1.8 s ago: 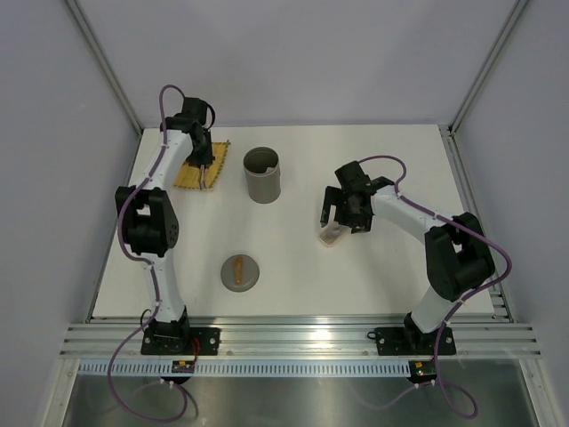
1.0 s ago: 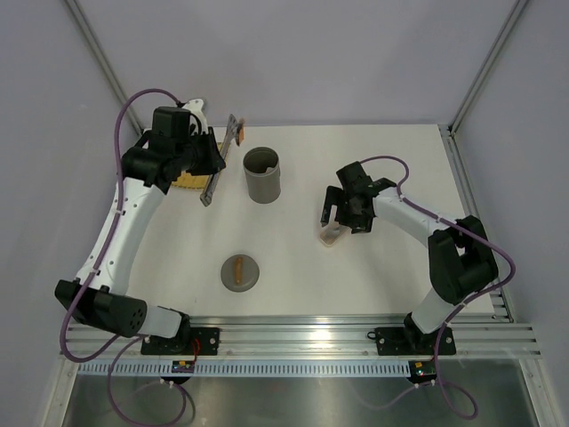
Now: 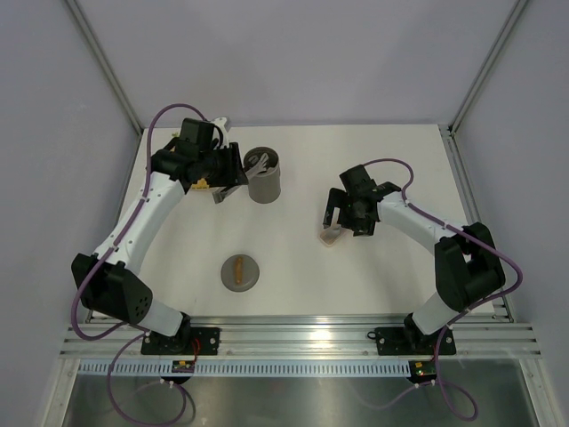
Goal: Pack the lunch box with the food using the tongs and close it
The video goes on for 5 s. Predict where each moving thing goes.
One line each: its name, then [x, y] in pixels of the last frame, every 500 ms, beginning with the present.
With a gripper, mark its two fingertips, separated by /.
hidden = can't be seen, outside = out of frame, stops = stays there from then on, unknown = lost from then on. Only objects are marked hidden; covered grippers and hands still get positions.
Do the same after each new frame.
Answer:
metal tongs: [242, 178] [235, 166] [192, 156] [182, 151] [184, 151] [182, 153] [184, 161] [184, 161] [185, 161] [218, 166] [236, 175]
round beige food piece: hidden hidden hidden hidden hidden hidden hidden hidden [195, 136] [239, 139] [261, 154]
robot's left gripper: [236, 182]/[248, 181] [235, 167]/[240, 167] [177, 152]/[189, 149] [174, 151]/[188, 147] [173, 149]/[189, 145] [171, 156]/[188, 152] [178, 162]/[188, 159] [178, 156]/[183, 155] [174, 157]/[180, 155] [218, 168]/[224, 168] [236, 178]/[242, 179]

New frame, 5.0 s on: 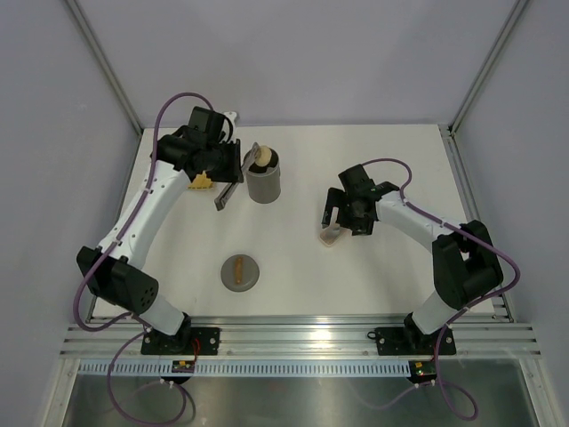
metal tongs: [237, 176] [240, 178] [222, 167] [187, 214] [190, 235] [192, 242] stops
round beige food piece: [263, 156] [259, 165] stops
robot's left gripper: [237, 179]/[243, 179] [237, 181]/[248, 182] [221, 169]/[226, 169] [190, 222]/[195, 221] [185, 242]/[192, 240] [177, 241]/[206, 229] [221, 238]/[245, 236] [235, 267]/[250, 266] [237, 266]/[250, 265] [226, 262]/[245, 260] [238, 254]/[247, 253]

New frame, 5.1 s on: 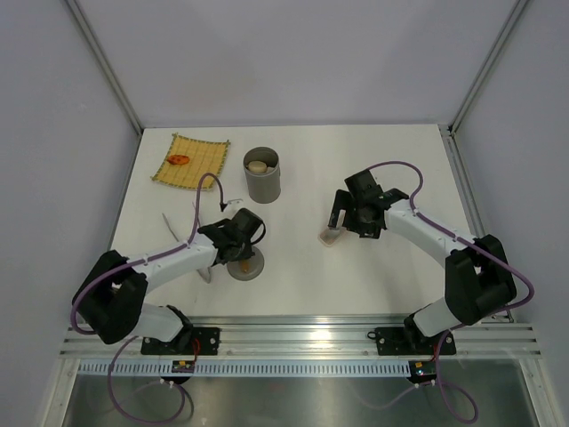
round grey lid with brown strap: [245, 262] [240, 215] [246, 149] [258, 151] [260, 159] stops
robot's left gripper: [242, 252]/[244, 252] [237, 208]/[237, 208] [241, 138]/[241, 138] [257, 138]/[257, 138] [258, 147]/[259, 147] [258, 146]/[259, 146] [258, 147]/[259, 147] [259, 148]/[260, 148] stops

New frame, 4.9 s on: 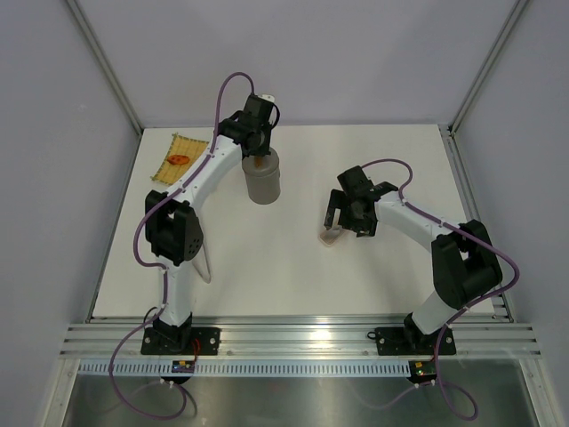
robot's left gripper: [260, 151]/[261, 151] [251, 151]/[268, 154] [251, 155]/[269, 158] [251, 156]/[269, 158] [254, 152]/[272, 155] [247, 148]/[266, 150] [248, 146]/[267, 147] [247, 148]/[264, 149] [250, 144]/[267, 145] [252, 148]/[269, 149] [249, 140]/[267, 140]

